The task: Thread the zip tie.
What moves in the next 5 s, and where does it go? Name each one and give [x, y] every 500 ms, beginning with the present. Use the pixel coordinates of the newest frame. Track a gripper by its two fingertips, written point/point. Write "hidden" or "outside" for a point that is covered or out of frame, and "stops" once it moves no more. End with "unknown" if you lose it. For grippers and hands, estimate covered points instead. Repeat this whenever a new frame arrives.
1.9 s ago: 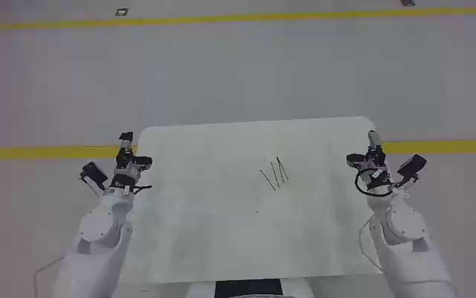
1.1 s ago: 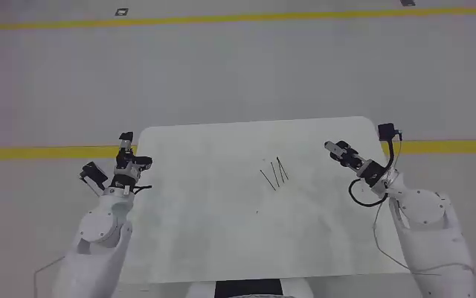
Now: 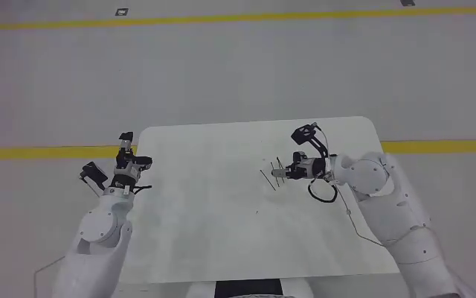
right gripper: [273, 173]/[288, 170] [266, 173]/[281, 170] [258, 173]/[272, 170] [256, 181]/[270, 174] [255, 183]/[269, 175] [257, 182]/[270, 175] [258, 182]/[271, 175] [258, 181]/[271, 175] [263, 177]/[274, 173] [269, 174]/[277, 171] [272, 173]/[277, 171]

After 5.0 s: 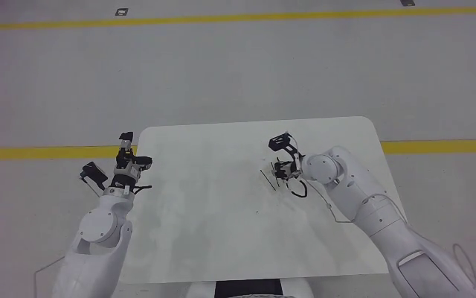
black zip tie: [275, 174] [275, 174] [274, 174] [274, 173] [274, 167] [273, 164] [270, 160] [258, 152] [252, 149] [246, 146] [242, 147]
left gripper: [127, 135]/[150, 162] [127, 135]/[150, 162] [127, 135]/[150, 162] [127, 135]/[150, 162] [127, 135]/[150, 162] [127, 135]/[150, 162] [138, 135]/[159, 162] [185, 139]/[197, 164] [193, 142]/[207, 165] [200, 145]/[216, 165] [211, 149]/[223, 166]
right gripper: [272, 173]/[277, 171] [273, 172]/[277, 171] [272, 170]/[274, 169] [271, 168]/[274, 168] [273, 163]/[274, 162] [271, 160]/[273, 159] [268, 157]/[270, 155] [258, 148]/[260, 148] [252, 146]/[255, 146] [247, 143]/[249, 143] [244, 144]/[246, 145]

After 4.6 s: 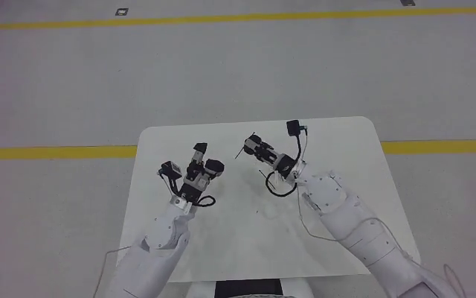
black zip tie: [245, 145] [242, 148] [238, 150] [236, 154] [235, 156] [234, 155] [234, 154] [234, 154] [233, 155] [231, 157] [229, 159]
left gripper: [202, 146]/[218, 165] [214, 150]/[225, 167] [226, 153]/[232, 168] [229, 154]/[234, 168] [231, 153]/[236, 167] [234, 153]/[237, 162] [233, 154]/[236, 159] [231, 156]/[233, 160] [228, 159]/[230, 163] [224, 162]/[227, 165] [221, 164]/[223, 167]
right gripper: [246, 142]/[248, 143] [243, 144]/[245, 146] [240, 147]/[242, 148] [238, 150]/[239, 151] [237, 151]/[238, 153] [236, 151]/[237, 152] [237, 150]/[238, 152] [237, 150]/[238, 152] [242, 149]/[243, 154] [252, 148]/[251, 157] [261, 146]/[259, 160]

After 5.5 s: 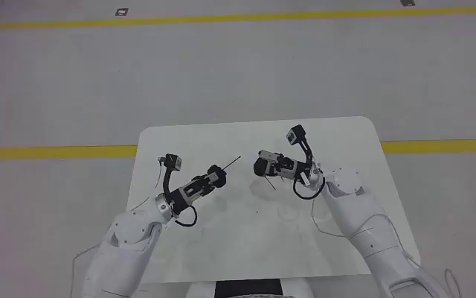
black zip tie: [227, 166] [222, 180] [227, 187] [232, 193] stops
left gripper: [218, 171]/[220, 174] [213, 183]/[214, 187] [217, 190]/[219, 194] [221, 196]/[223, 200] stops
right gripper: [260, 153]/[256, 167] [265, 166]/[254, 183] [260, 170]/[250, 187] [255, 176]/[246, 191] [246, 185]/[244, 193] stops

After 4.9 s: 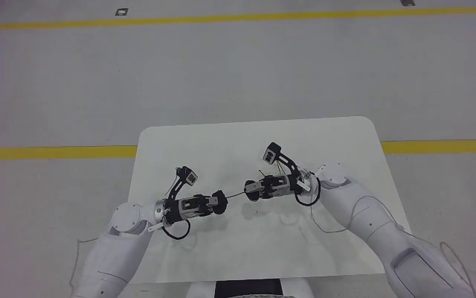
left gripper: [222, 198]/[223, 201] [223, 196]/[227, 205] [224, 196]/[231, 209] [226, 192]/[234, 207] [226, 184]/[235, 199] [232, 187]/[236, 196] [235, 190]/[237, 195] stops

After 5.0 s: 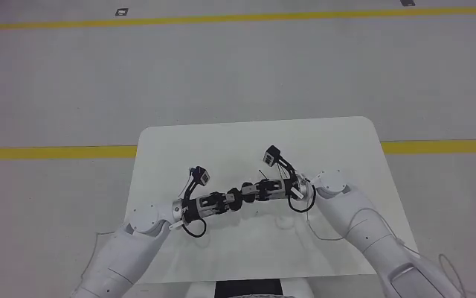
black zip tie: [231, 195] [231, 194] [225, 194] [222, 191] [224, 187] [220, 188] stops
left gripper: [237, 193]/[239, 197] [237, 193]/[238, 197] [233, 193]/[234, 197] [231, 188]/[232, 192] [232, 183]/[233, 187] [228, 185]/[230, 188] stops
right gripper: [242, 191]/[242, 193] [242, 189]/[242, 192] [261, 175]/[257, 186] [266, 172]/[271, 182] [265, 175]/[280, 179] [264, 177]/[278, 176] [264, 180]/[277, 175] [262, 186]/[274, 177] [258, 189]/[271, 177] [260, 185]/[272, 176] [266, 179]/[274, 174]

